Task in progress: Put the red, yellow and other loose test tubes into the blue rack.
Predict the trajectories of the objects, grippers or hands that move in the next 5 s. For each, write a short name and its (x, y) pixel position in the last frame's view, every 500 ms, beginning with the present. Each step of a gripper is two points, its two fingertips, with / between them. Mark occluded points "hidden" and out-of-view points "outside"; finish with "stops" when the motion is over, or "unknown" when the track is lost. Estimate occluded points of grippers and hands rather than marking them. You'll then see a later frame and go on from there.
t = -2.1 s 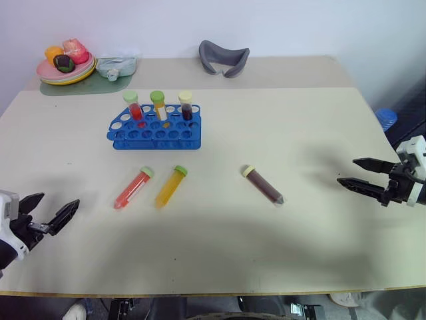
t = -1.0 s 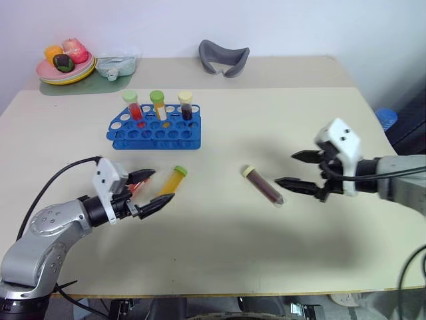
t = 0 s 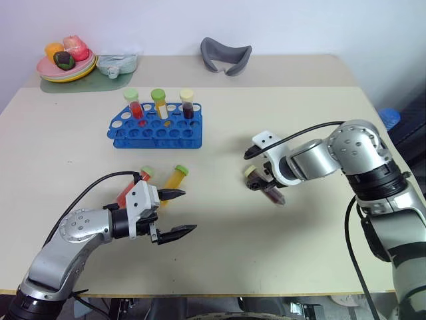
dark brown test tube with cream cap: (264, 186) (235, 164) (199, 136) (164, 108) (170, 105) (175, 107) (173, 109) (170, 112) (168, 115) (173, 127) (178, 126)
yellow test tube with green cap: (171, 187) (170, 187) (168, 187) stops
red test tube with pale green cap: (134, 188) (132, 189) (130, 189) (128, 190) (128, 190) (125, 190) (123, 191) (123, 191) (123, 191) (123, 191) (127, 190)
left gripper: (186, 193)/(197, 225) (168, 180)/(184, 207) (145, 162)/(167, 183) (122, 145)/(150, 159) (119, 146)/(147, 159) (121, 147)/(149, 161) (122, 148)/(150, 162) (122, 149)/(150, 164) (122, 150)/(150, 164) (122, 149)/(150, 164) (112, 145)/(142, 160)
right gripper: (271, 169)/(249, 186) (242, 150)/(221, 163) (206, 125)/(188, 135) (170, 100)/(154, 107) (176, 98)/(161, 103) (181, 100)/(166, 104) (179, 101)/(164, 105) (176, 104)/(160, 108) (173, 107)/(158, 111) (177, 102)/(146, 117) (206, 91)/(182, 114)

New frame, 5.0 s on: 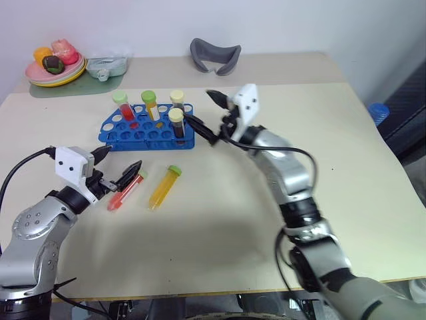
dark brown test tube with cream cap: (178, 126) (181, 126) (182, 125) (181, 125) (181, 125) (182, 125) (188, 125) stops
yellow test tube with green cap: (165, 187) (167, 187) (168, 186) (168, 186) (165, 183) (149, 171) (143, 107) (145, 99) (154, 109) (156, 113) (157, 119)
red test tube with pale green cap: (127, 190) (129, 189) (130, 189) (130, 189) (130, 189) (130, 189) (136, 185) stops
left gripper: (112, 145)/(142, 160) (135, 165)/(164, 179) (143, 176)/(174, 186) (152, 177)/(181, 188) (156, 176)/(182, 186) (146, 161)/(159, 167) (135, 101)/(154, 103) (135, 90)/(154, 90) (145, 102)/(161, 102) (145, 105)/(163, 106) (139, 109)/(164, 112)
right gripper: (206, 91)/(182, 114) (233, 156)/(226, 187) (235, 168)/(231, 201) (235, 171)/(231, 204) (234, 173)/(231, 207) (235, 173)/(232, 207) (233, 169)/(228, 202) (231, 168)/(224, 200) (233, 163)/(224, 195) (234, 161)/(224, 193) (235, 159)/(224, 190)

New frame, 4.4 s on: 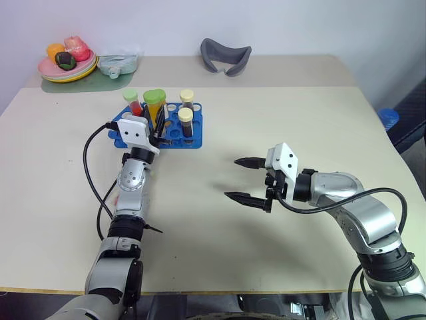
yellow test tube with green cap: (156, 112) (157, 118) (158, 124) (158, 125) (157, 125) (156, 126) (155, 126) (155, 126) (158, 126) stops
red test tube with pale green cap: (134, 186) (134, 186) (134, 186) (134, 186) (134, 186) (129, 180) (120, 169) (108, 136) (116, 112) (123, 111) (125, 115)
left gripper: (146, 105)/(163, 105) (140, 108)/(164, 111) (134, 112)/(164, 117) (113, 137)/(144, 148) (117, 164)/(146, 175) (117, 165)/(142, 174) (112, 158)/(131, 164) (101, 127)/(118, 129) (106, 104)/(124, 102) (112, 105)/(129, 101) (114, 109)/(131, 106)
right gripper: (234, 161)/(224, 193) (235, 160)/(224, 191) (235, 158)/(224, 188) (242, 156)/(229, 183) (240, 157)/(227, 184) (239, 157)/(226, 185) (239, 158)/(225, 185) (237, 160)/(224, 187) (229, 157)/(216, 184) stops

